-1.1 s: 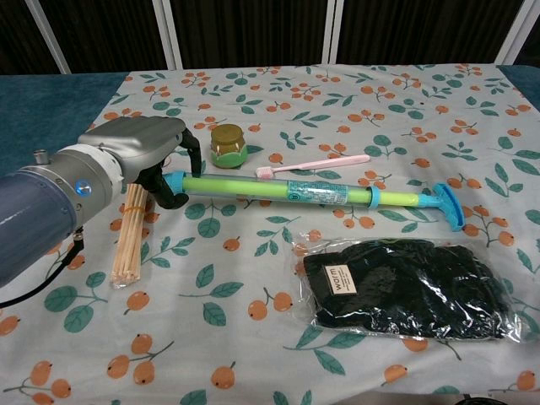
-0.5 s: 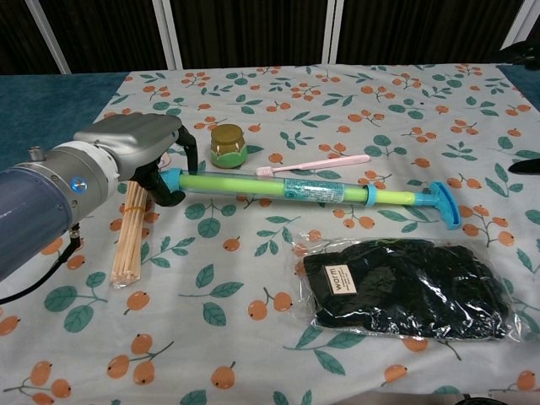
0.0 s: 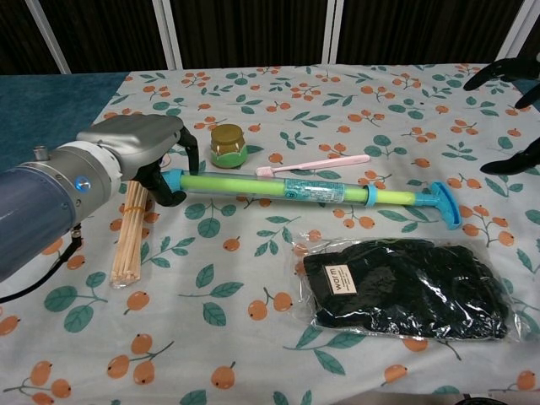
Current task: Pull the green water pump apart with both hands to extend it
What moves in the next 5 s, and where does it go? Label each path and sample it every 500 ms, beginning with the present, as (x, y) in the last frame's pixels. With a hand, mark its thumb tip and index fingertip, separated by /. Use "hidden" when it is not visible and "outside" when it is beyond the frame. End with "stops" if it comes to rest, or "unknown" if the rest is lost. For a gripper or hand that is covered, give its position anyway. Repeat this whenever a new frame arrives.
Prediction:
green and blue water pump: (306, 191) (306, 189) (304, 186) (304, 186) (304, 182) (303, 181) (304, 179) (307, 169) (312, 160) (314, 151) (305, 143)
left robot hand: (183, 196)/(194, 173) (184, 193)/(195, 171) (184, 191)/(194, 169) (183, 190)/(194, 168) (184, 185)/(194, 163) (182, 182)/(193, 161) (183, 183)/(193, 162) (178, 181)/(187, 160) (157, 174)/(165, 155) (116, 164)/(123, 146) (78, 155)/(87, 138)
right robot hand: (482, 169)/(465, 89) (438, 183)/(429, 146) (420, 197)/(417, 167) (415, 202)/(415, 178) (414, 205)/(415, 184) (416, 202)/(420, 186) (420, 196)/(422, 182) (430, 179)/(434, 164) (462, 170)/(466, 155) (495, 165)/(499, 149) outside

